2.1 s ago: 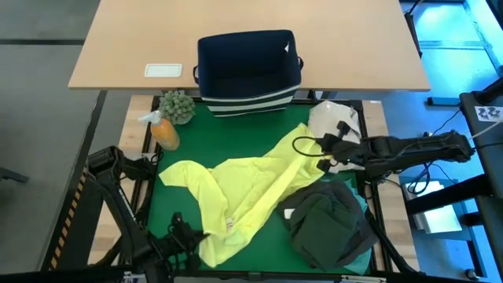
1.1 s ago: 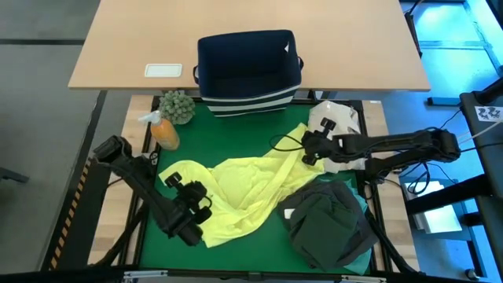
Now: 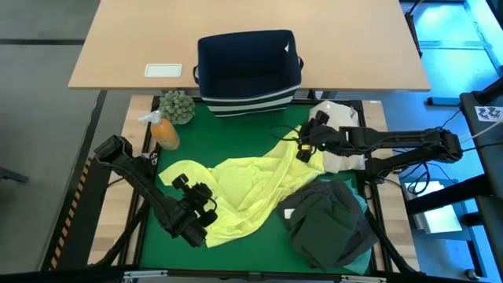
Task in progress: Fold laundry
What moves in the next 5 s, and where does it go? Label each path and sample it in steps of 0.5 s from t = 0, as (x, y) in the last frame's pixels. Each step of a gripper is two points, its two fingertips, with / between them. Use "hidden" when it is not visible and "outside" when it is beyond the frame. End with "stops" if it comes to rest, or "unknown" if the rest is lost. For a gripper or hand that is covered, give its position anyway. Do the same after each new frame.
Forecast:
robot's left gripper: (206, 189)/(206, 189) (206, 186)/(206, 186) (206, 187)/(206, 187) (207, 186)/(207, 186) (210, 180)/(210, 180) (211, 177)/(211, 177) (211, 177)/(211, 177) (212, 172)/(212, 172) (212, 173)/(212, 173) (210, 176)/(210, 176) (201, 164)/(203, 166)
robot's right gripper: (292, 137)/(299, 125) (267, 159)/(267, 145) (253, 180)/(252, 167) (249, 194)/(247, 181) (248, 212)/(244, 199) (248, 215)/(244, 202) (248, 216)/(244, 203) (245, 216)/(241, 203) (246, 202)/(246, 192) (253, 199)/(252, 190) (252, 200)/(251, 191)

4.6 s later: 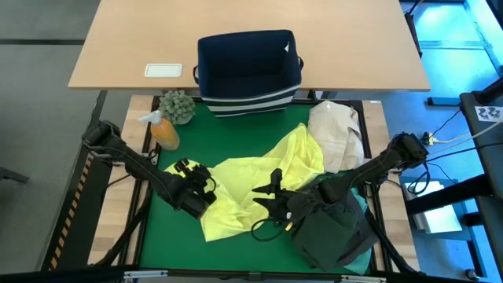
robot's left gripper: (207, 175)/(207, 175) (200, 162)/(204, 165) (207, 156)/(214, 165) (207, 193)/(212, 202) (207, 200)/(210, 210) (208, 196)/(210, 208) (207, 197)/(207, 200) (209, 179)/(209, 180) (207, 146)/(207, 147) (216, 139)/(217, 145) (208, 166)/(211, 173)
robot's right gripper: (253, 199)/(252, 190) (251, 201)/(250, 193) (250, 201)/(248, 192) (245, 212)/(243, 204) (240, 206)/(238, 198) stops

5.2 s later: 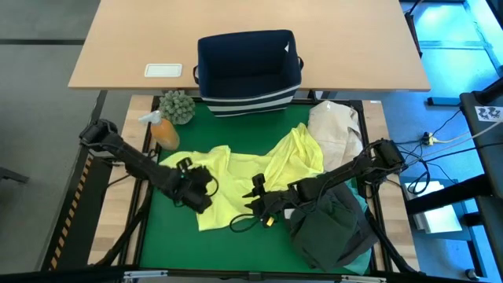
yellow t-shirt: (244, 178) (244, 178) (244, 178) (242, 186) (239, 191) stops
robot's left gripper: (204, 177)/(207, 184) (196, 189)/(200, 194) (195, 189)/(197, 192) (193, 211)/(193, 211) (191, 225)/(191, 225) (171, 240)/(171, 240) (176, 242)/(176, 242) (174, 216)/(174, 216) (177, 216)/(177, 216) (185, 207)/(187, 212) (193, 243)/(194, 251)
robot's right gripper: (244, 205)/(242, 197) (245, 204)/(244, 196) (251, 196)/(249, 188) (256, 188)/(256, 181) (257, 185)/(256, 178) (260, 180)/(260, 173) (260, 178)/(260, 171) (259, 170)/(259, 162) (248, 203)/(246, 195) (247, 208)/(246, 200) (247, 191)/(247, 183)

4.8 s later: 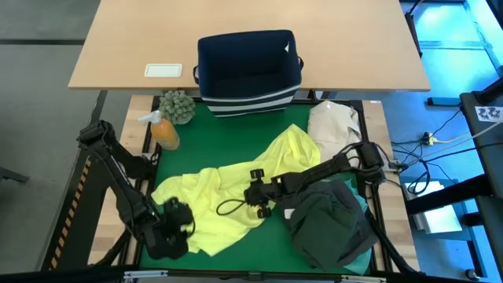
yellow t-shirt: (237, 192) (239, 187) (239, 186) (240, 183) (240, 177) stops
robot's left gripper: (191, 225)/(192, 233) (193, 247)/(193, 254) (195, 231)/(196, 239) (195, 232)/(195, 233) (189, 224)/(189, 224) (195, 216)/(195, 216) (201, 209)/(201, 209) (213, 206)/(213, 206) (218, 204)/(218, 204) (202, 208)/(203, 215) (209, 216)/(210, 223)
robot's right gripper: (248, 198)/(247, 191) (247, 190)/(246, 183) (247, 190)/(246, 183) (250, 187)/(249, 180) (254, 180)/(253, 173) (245, 186)/(244, 178) (225, 224)/(222, 214) (215, 213)/(214, 204) (218, 209)/(218, 205) (218, 203)/(218, 202) (215, 204)/(214, 204)

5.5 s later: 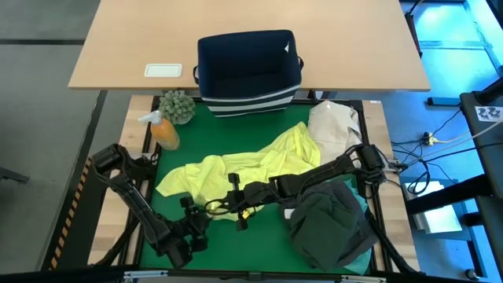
yellow t-shirt: (241, 175) (244, 178) (249, 193) stops
dark green garment: (323, 227) (323, 227) (323, 227) (323, 227) (323, 227) (323, 227) (323, 227) (323, 227) (329, 227) (335, 227) (336, 227)
robot's left gripper: (210, 212)/(212, 218) (205, 210)/(206, 216) (207, 198)/(208, 202) (208, 198)/(209, 203) (210, 203)/(212, 207) stops
robot's right gripper: (214, 206)/(214, 205) (230, 234)/(229, 234) (244, 262)/(241, 258) (248, 251)/(242, 239) (248, 218)/(245, 208) (250, 208)/(249, 201) (268, 204)/(266, 198) (286, 226)/(282, 219) (296, 232)/(293, 225) (313, 230)/(311, 224) (309, 232)/(306, 225)

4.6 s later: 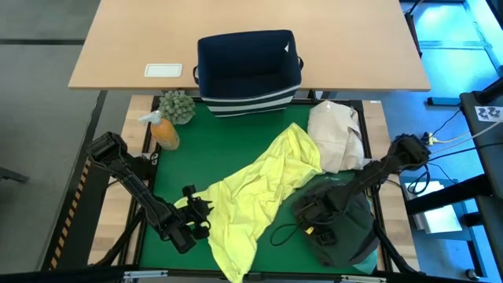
yellow t-shirt: (248, 196) (248, 196) (248, 196) (248, 196) (248, 196) (248, 196) (247, 195) (237, 194) (225, 193) stops
robot's left gripper: (212, 203)/(214, 208) (212, 203)/(214, 207) (212, 203)/(214, 207) (213, 203)/(214, 207) (215, 205)/(216, 210) (218, 211)/(219, 216) (212, 211)/(213, 216) (196, 213)/(197, 216) (180, 206)/(181, 207) (188, 204)/(188, 205) (205, 212)/(205, 213)
robot's right gripper: (315, 232)/(312, 226) (307, 231)/(304, 225) (298, 227)/(295, 220) (281, 214)/(279, 206) (274, 181)/(274, 174) (284, 166)/(285, 160) (290, 157)/(291, 151) (287, 152)/(289, 146) (276, 137)/(278, 131) (271, 140)/(272, 135) (268, 154)/(269, 147)

